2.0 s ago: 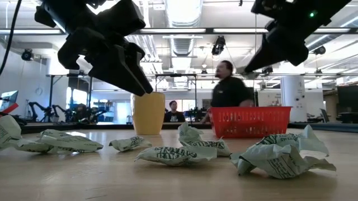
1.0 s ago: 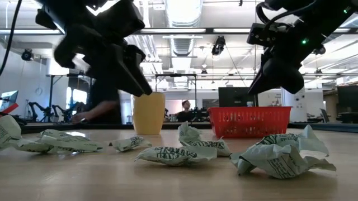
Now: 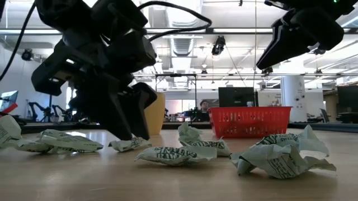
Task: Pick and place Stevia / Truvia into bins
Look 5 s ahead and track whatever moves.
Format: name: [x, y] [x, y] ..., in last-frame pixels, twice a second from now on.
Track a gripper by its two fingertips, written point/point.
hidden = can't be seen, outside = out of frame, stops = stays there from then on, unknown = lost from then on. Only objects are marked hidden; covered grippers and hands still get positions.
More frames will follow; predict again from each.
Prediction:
pale green sweetener packet: [130, 144] [130, 142] [161, 114] [214, 80] [236, 92] hidden hidden hidden hidden hidden hidden
pale green sweetener packet: [290, 143] [290, 143] [290, 143] [290, 143] [290, 143] [290, 143] [290, 143] [287, 146] [283, 148] [275, 144] [260, 125]
robot's left gripper: [144, 141]/[129, 141] [137, 142]/[132, 142] [167, 118]/[167, 118] [215, 66]/[215, 66] [238, 91]/[238, 91] [234, 91]/[236, 93] [191, 87]/[189, 88] [158, 99]/[152, 99] [150, 86]/[144, 84] [148, 86]/[141, 84] [148, 86]/[141, 84]
robot's right gripper: [258, 68]/[257, 67] [259, 68]/[258, 67] [263, 72]/[261, 71] [273, 76]/[270, 76] [275, 76]/[272, 76] [273, 72]/[270, 73] [278, 60]/[264, 65] [289, 86]/[266, 95] [300, 122]/[272, 129] [294, 157]/[263, 158] [278, 134]/[273, 135]

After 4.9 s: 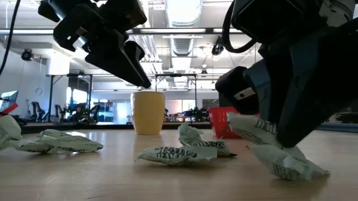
pale green sweetener packet: [263, 133] [249, 94] [242, 80] [248, 96] hidden hidden hidden hidden hidden hidden hidden
pale green sweetener packet: [288, 164] [281, 158] stops
pale green sweetener packet: [59, 137] [59, 137] [59, 137] [59, 137] [59, 137] [59, 137] [60, 137] [63, 138] [66, 139] [83, 132] [180, 68]
robot's left gripper: [148, 86]/[141, 84] [147, 86]/[141, 85] [145, 90]/[138, 89] [145, 90]/[138, 89] [135, 99]/[125, 98] [99, 117]/[88, 113] [85, 124]/[71, 120] [79, 141]/[63, 140] [74, 141]/[68, 141] [90, 130]/[90, 130] [183, 63]/[183, 63]
robot's right gripper: [278, 143]/[269, 144] [255, 100]/[255, 100] [245, 84]/[245, 84] [252, 99]/[252, 98] [255, 97]/[254, 93] [268, 78]/[266, 77] [273, 76]/[269, 75] stops

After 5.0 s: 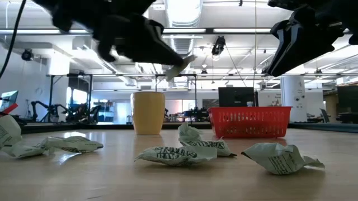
pale green sweetener packet: [281, 158] [281, 158] [281, 158] [281, 158] [281, 158] [281, 158] [281, 158] [281, 158] [268, 155] [253, 104] hidden
pale green sweetener packet: [180, 68] [200, 59] [223, 81] [229, 88] hidden hidden hidden hidden hidden hidden hidden
robot's left gripper: [183, 63]/[183, 63] [204, 56]/[204, 56] [233, 81]/[233, 81] [232, 82]/[234, 84] [209, 86]/[209, 88] [159, 94]/[154, 93] [150, 95]/[145, 94] [149, 97]/[144, 96] [148, 97]/[143, 97] stops
robot's right gripper: [272, 75]/[269, 75] [272, 75]/[269, 74] [273, 76]/[270, 75] [273, 77]/[270, 76] [258, 66]/[255, 66] [260, 48]/[251, 52] [300, 96]/[273, 104] [322, 137]/[266, 144] [296, 166]/[262, 167] [281, 109]/[281, 109] [240, 70]/[240, 70]

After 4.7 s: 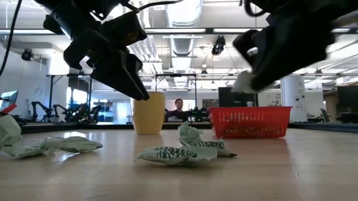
pale green sweetener packet: [74, 145] [74, 145] [74, 145] [74, 145] [73, 145] [71, 146] [81, 142] [135, 106] [207, 71] [229, 85] hidden
robot's left gripper: [147, 99]/[141, 99] [147, 99]/[142, 98] [147, 98]/[142, 98] [118, 110]/[106, 106] [99, 121]/[77, 116] [87, 149]/[64, 147] [81, 148]/[80, 148] [143, 110]/[143, 110] [214, 61]/[214, 61] [238, 90]/[238, 90] [214, 93]/[214, 96]
robot's right gripper: [252, 89]/[252, 89] [241, 78]/[241, 78] [247, 98]/[247, 95] [255, 98]/[252, 94] [260, 98]/[256, 95] [259, 97]/[254, 94] [258, 96]/[254, 94] [278, 86]/[272, 87] [309, 77]/[300, 80] [309, 77]/[300, 80] [269, 69]/[263, 70]

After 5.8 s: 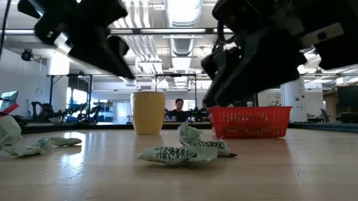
pale green sweetener packet: [208, 148] [213, 150] [217, 150] [223, 138] [230, 118] [237, 97] hidden hidden hidden hidden hidden
pale green sweetener packet: [177, 155] [167, 157] [163, 158] stops
pale green sweetener packet: [191, 136] [176, 143] [172, 146] stops
robot's left gripper: [134, 79]/[127, 78] [130, 67]/[123, 65] [131, 69]/[123, 67] [131, 69]/[123, 67] [130, 69]/[123, 67] [130, 69]/[123, 67] [130, 69]/[123, 67] [131, 69]/[123, 67] [94, 101]/[87, 99] [75, 131]/[65, 129] [70, 141]/[61, 141]
robot's right gripper: [215, 103]/[206, 104] [197, 135]/[183, 133] [197, 147]/[186, 145] [230, 151]/[216, 150] [225, 149]/[224, 149] [230, 99]/[230, 99] [252, 82]/[252, 82] [256, 89]/[256, 87] [256, 84]/[255, 80] [258, 81]/[257, 78] [259, 82]/[257, 79]

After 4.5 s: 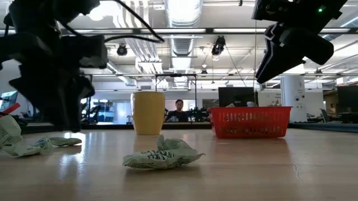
pale green sweetener packet: [64, 141] [63, 140] [77, 127] [174, 68] [211, 87] [225, 98] hidden hidden hidden hidden hidden
robot's left gripper: [75, 131]/[65, 129] [70, 141]/[61, 141] [87, 127]/[87, 127] [183, 58]/[183, 58] [220, 87]/[221, 87] [228, 94]/[228, 95] [211, 87]/[212, 90] [154, 81]/[150, 80] [138, 75]/[134, 73] stops
robot's right gripper: [258, 81]/[257, 78] [259, 82]/[257, 79] [258, 81]/[257, 79] [266, 87]/[264, 85] [265, 86]/[262, 84] [266, 87]/[263, 86] [251, 78]/[248, 78] [211, 64]/[202, 65] [187, 123]/[172, 120] [185, 143]/[175, 140] [186, 145]/[178, 142]

